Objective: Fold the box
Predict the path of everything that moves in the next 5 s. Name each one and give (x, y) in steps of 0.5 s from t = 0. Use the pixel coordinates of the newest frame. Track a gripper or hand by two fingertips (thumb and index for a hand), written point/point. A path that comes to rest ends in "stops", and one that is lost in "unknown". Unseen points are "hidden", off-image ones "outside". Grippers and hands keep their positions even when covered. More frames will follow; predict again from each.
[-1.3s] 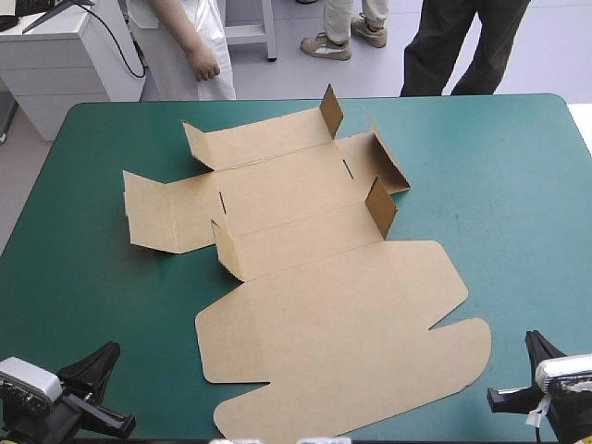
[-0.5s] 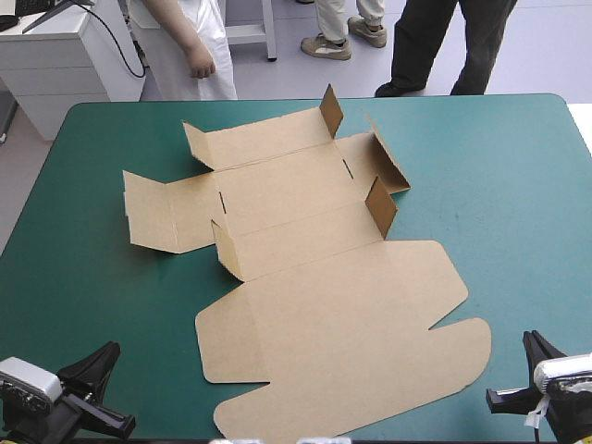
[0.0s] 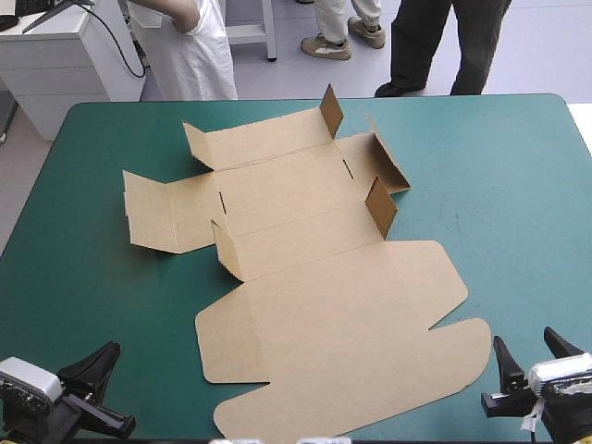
brown cardboard box: (310, 268) (310, 268) (310, 268) (310, 268) (310, 268) (310, 268) (310, 268) (310, 268) (321, 270) (336, 279) (348, 279)
right gripper: (496, 337)/(547, 327) (488, 304)/(538, 295) (481, 272)/(529, 262) (473, 239)/(520, 230) (445, 207)/(484, 196) (401, 194)/(433, 177) (382, 198)/(409, 181) (374, 212)/(396, 197) (380, 205)/(391, 198) (381, 203)/(386, 198) (364, 195)/(365, 189)
bystander's hand: (194, 22)/(184, 31) outside outside outside outside outside outside outside (212, 28)/(200, 45) (225, 27)/(213, 44) (252, 11)/(245, 21)

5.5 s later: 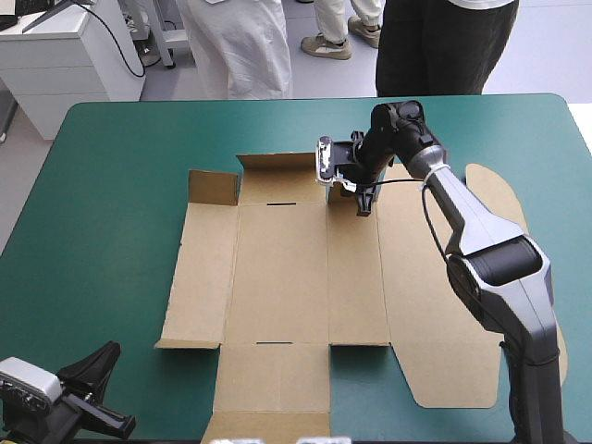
left gripper: (111, 342)/(118, 346) (111, 342)/(118, 346) (111, 342)/(118, 346) (111, 342)/(118, 346) (111, 342)/(118, 346) (111, 342)/(118, 346) (109, 341)/(120, 346) (108, 337)/(125, 343) (111, 325)/(141, 332) (115, 313)/(156, 321) (120, 273)/(166, 281)
right gripper: (354, 194)/(354, 189) (350, 195)/(352, 185) (349, 171)/(354, 148) (371, 109)/(397, 84) (442, 145)/(481, 127) (533, 238)/(577, 229) (531, 287)/(556, 283) (516, 319)/(523, 317) (513, 320)/(520, 318) (510, 321)/(518, 319) (499, 325)/(506, 323)
bystander's hand: outside (289, 18)/(278, 26) (303, 26)/(295, 33) (283, 16)/(278, 22) (272, 8)/(267, 14) stops

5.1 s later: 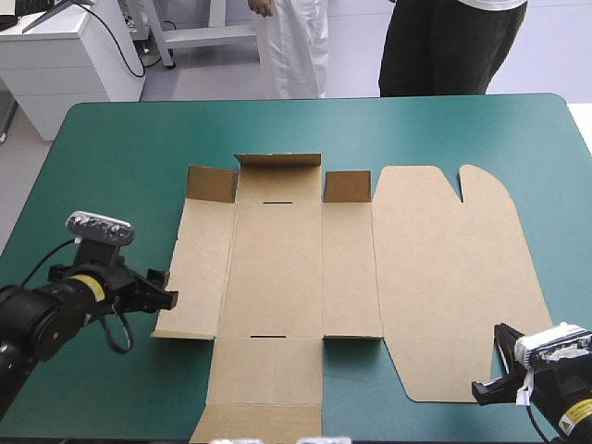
brown cardboard box: (348, 276) (348, 276) (348, 276) (349, 276) (350, 276) (354, 275) (356, 275) (343, 279) (331, 283) (319, 286) (312, 284)
left gripper: (122, 265)/(167, 274) (118, 245)/(155, 249) (148, 258)/(175, 257) (178, 271)/(195, 265) (208, 285)/(216, 273) (211, 281)/(216, 273) (216, 272)/(219, 267) (228, 235)/(231, 234) (240, 199)/(244, 200) (259, 169)/(262, 173) (301, 161)/(301, 167)
bystander's hand: (273, 9)/(269, 17) (273, 8)/(269, 16) (276, 12)/(272, 20) (279, 16)/(274, 24) (282, 19)/(277, 28) (322, 22)/(314, 31) (350, 24)/(340, 33) (328, 21)/(317, 31) (306, 19)/(295, 29) (288, 18)/(276, 28) (284, 21)/(272, 31)

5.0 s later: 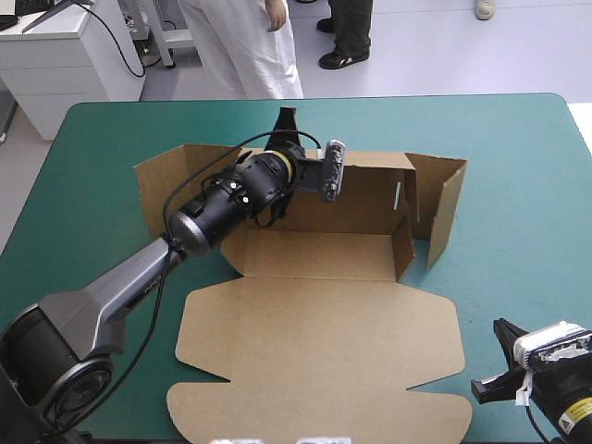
brown cardboard box: (312, 284) (312, 290) (309, 293) (303, 289) (299, 286) stops
left gripper: (302, 161)/(302, 166) (293, 174)/(293, 180) (285, 180)/(285, 185) (279, 173)/(279, 179) (274, 169)/(274, 175) stops
right gripper: (494, 321)/(501, 319) (494, 321)/(501, 319) (491, 323)/(505, 319) (484, 327)/(513, 319) (484, 328)/(524, 316) (501, 310)/(544, 300) (478, 244)/(520, 235) (455, 179)/(495, 170) (433, 137)/(470, 128) (418, 150)/(450, 139) (416, 158)/(447, 146)

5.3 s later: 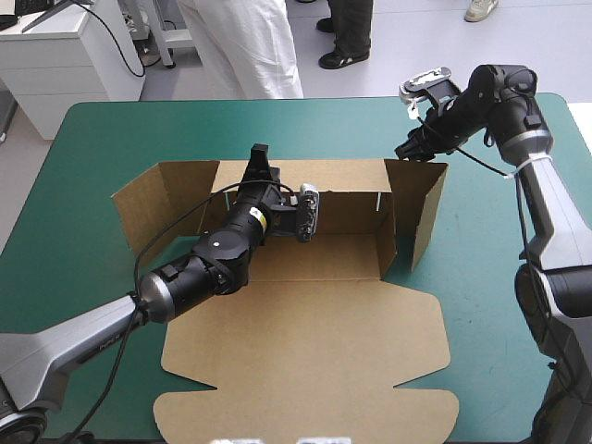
left gripper: (275, 172)/(275, 178) (275, 172)/(275, 178) (275, 172)/(275, 178) (275, 172)/(275, 178) (275, 172)/(275, 178) (274, 171)/(274, 177) (272, 171)/(272, 176) (270, 170)/(270, 175) (265, 168)/(265, 175) (269, 168)/(269, 186) (283, 168)/(280, 201)
right gripper: (414, 164)/(444, 151) (418, 185)/(445, 170) (415, 205)/(438, 187) (401, 220)/(418, 198) (383, 228)/(402, 204) (367, 228)/(395, 211) (362, 223)/(393, 212) (359, 219)/(391, 210) (360, 215)/(383, 208) (365, 212)/(377, 208) (366, 207)/(375, 204)

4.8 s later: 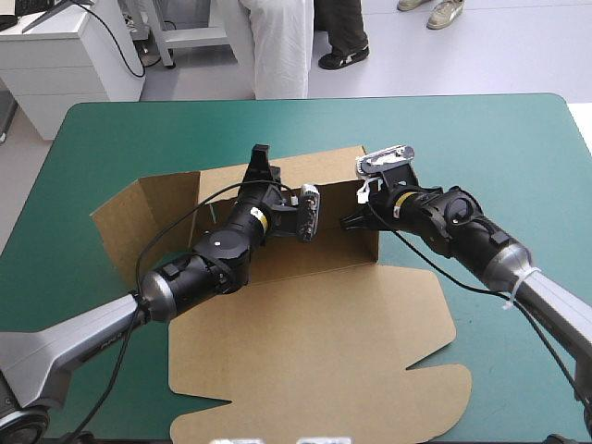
brown cardboard box: (291, 283) (299, 277) (312, 271) (332, 266) (362, 258) (372, 249) (368, 255) (370, 270) (372, 285) stops
left gripper: (276, 168)/(274, 195) (290, 167)/(286, 207) (289, 168)/(283, 215) (253, 158)/(257, 205) (165, 135)/(200, 165) (131, 159)/(171, 176) (123, 200)/(153, 210) (119, 245)/(139, 252) (115, 290)/(124, 294) (114, 300)/(121, 303) (114, 300)/(121, 303)
right gripper: (366, 210)/(375, 207) (366, 203)/(375, 200) (377, 197)/(385, 195) (396, 189)/(404, 187) (423, 171)/(431, 168) (434, 154)/(442, 152) (424, 161)/(433, 158) (423, 175)/(434, 171) (421, 189)/(435, 184) (433, 167)/(456, 160) (449, 136)/(482, 126)

